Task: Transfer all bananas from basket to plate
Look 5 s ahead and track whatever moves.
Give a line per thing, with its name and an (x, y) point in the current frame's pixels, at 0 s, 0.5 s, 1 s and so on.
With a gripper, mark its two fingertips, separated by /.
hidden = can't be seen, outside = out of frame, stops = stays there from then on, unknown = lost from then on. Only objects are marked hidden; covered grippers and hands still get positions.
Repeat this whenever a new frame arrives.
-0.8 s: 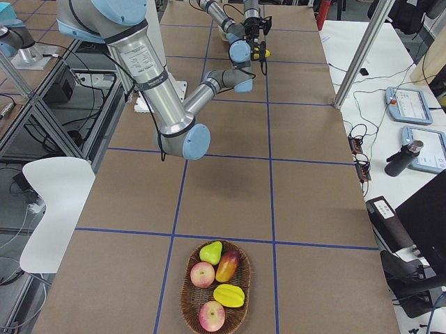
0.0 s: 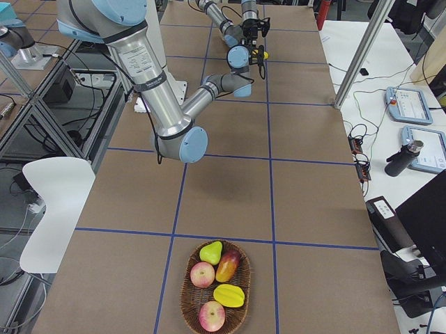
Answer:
yellow banana: (252, 56) (252, 56) (251, 56) (250, 56) (249, 50) (248, 44) (247, 39) (245, 36) (242, 33) (240, 31) (239, 31)
robot's left gripper: (250, 59)/(253, 51) (250, 59)/(253, 51) (250, 58)/(252, 53) (250, 59)/(252, 55) (257, 57)/(259, 54) (255, 53)/(257, 52) (248, 43)/(249, 44) (246, 40)/(247, 43) (243, 35)/(243, 39) (241, 31)/(241, 35) (240, 31)/(240, 36)
robot's right gripper: (245, 49)/(244, 59) (244, 48)/(244, 57) (244, 47)/(244, 56) (243, 42)/(242, 61) (245, 57)/(244, 76) (253, 78)/(252, 96) (263, 94)/(263, 113) (270, 119)/(271, 138) (275, 146)/(278, 166) (273, 153)/(277, 173) (273, 154)/(277, 173)

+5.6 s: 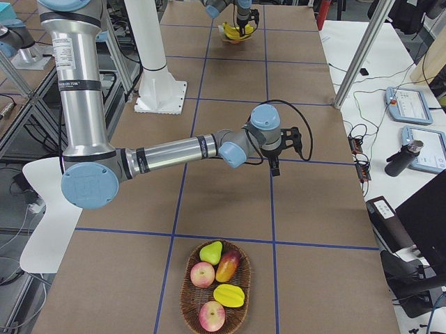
robot's left gripper: (240, 32)/(240, 37) (239, 31)/(240, 39) (241, 28)/(242, 40) (245, 29)/(245, 38) (255, 16)/(252, 23) (261, 3)/(260, 9) outside/(261, 4) outside/(261, 2) outside outside outside
robot's right gripper: (272, 153)/(276, 172) (272, 150)/(276, 170) (274, 149)/(277, 170) (277, 161)/(281, 182) (273, 177)/(278, 199) (266, 186)/(270, 209) (262, 190)/(266, 213) (254, 192)/(257, 215) (250, 194)/(252, 217) stops

